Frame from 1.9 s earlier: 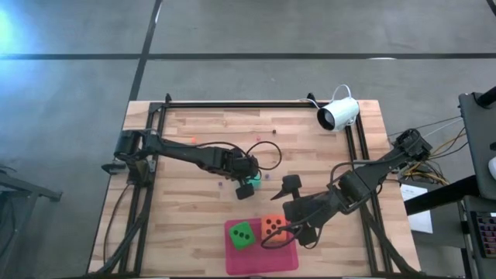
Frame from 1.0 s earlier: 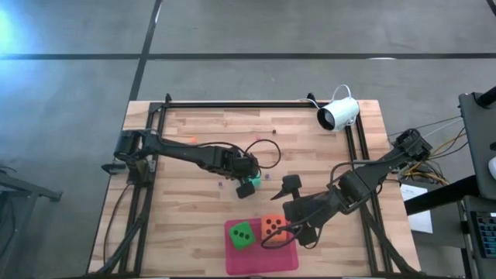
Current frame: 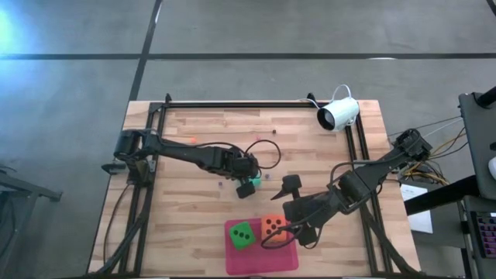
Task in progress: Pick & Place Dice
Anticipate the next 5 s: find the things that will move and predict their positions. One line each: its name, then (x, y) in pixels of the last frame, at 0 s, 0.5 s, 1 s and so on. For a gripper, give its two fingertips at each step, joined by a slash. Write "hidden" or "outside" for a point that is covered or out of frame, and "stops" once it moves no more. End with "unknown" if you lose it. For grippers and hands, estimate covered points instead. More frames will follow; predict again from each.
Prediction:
large teal die: (249, 179) (249, 179) (249, 179) (249, 179) (249, 179) (249, 179) (248, 178) (248, 177) (246, 174) (236, 175) (234, 205)
robot's left gripper: (244, 165)/(251, 183) (244, 166)/(251, 184) (244, 166)/(251, 184) (243, 166)/(251, 184) (244, 169)/(252, 186) (243, 166)/(251, 184) (242, 163)/(250, 180) (243, 165)/(250, 179) (241, 164)/(248, 178) (233, 166)/(239, 181) (228, 194)/(230, 213)

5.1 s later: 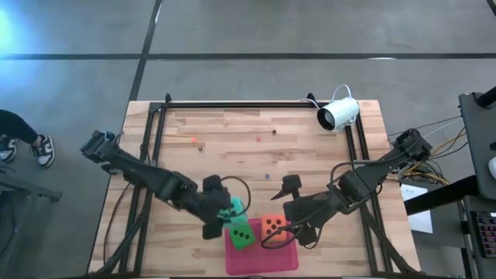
large teal die: (234, 212) (239, 225) (239, 229) (239, 234) stops
robot's left gripper: (230, 201)/(231, 220) (238, 217)/(238, 238) (237, 216)/(237, 241) (240, 218)/(240, 243) (240, 217)/(240, 242) (223, 182)/(227, 204) (207, 164)/(214, 181) (200, 160)/(208, 173) (206, 163)/(213, 176) (214, 174)/(216, 187) (216, 176)/(217, 188)

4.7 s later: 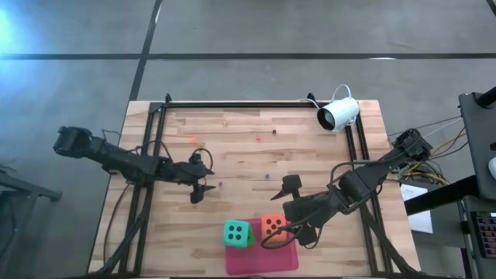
tiny purple die: (220, 184) (220, 184) (220, 184) (220, 184) hidden (220, 181) (215, 186) (213, 199) (217, 218) (229, 239) hidden
robot's left gripper: (215, 175)/(215, 188) (218, 177)/(219, 189) (220, 176)/(221, 187) (223, 181)/(223, 188) (222, 185)/(222, 187) (221, 183)/(221, 186) (216, 185)/(216, 187) (212, 198)/(211, 201) (220, 220)/(218, 223) (234, 242)/(233, 246) (246, 253)/(244, 257)

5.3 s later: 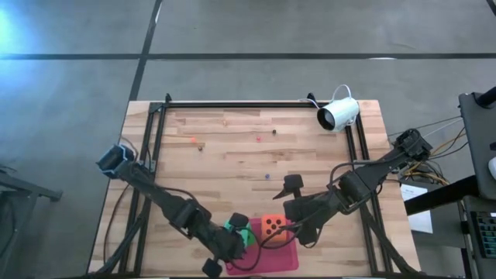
robot's left gripper: (245, 255)/(243, 258) (247, 252)/(243, 260) (249, 249)/(242, 263) (248, 252)/(244, 259) (249, 249)/(242, 261) (251, 246)/(242, 261) (250, 244)/(242, 260) (250, 241)/(243, 255) (250, 241)/(244, 254) (231, 219)/(225, 231) (217, 173)/(217, 183)

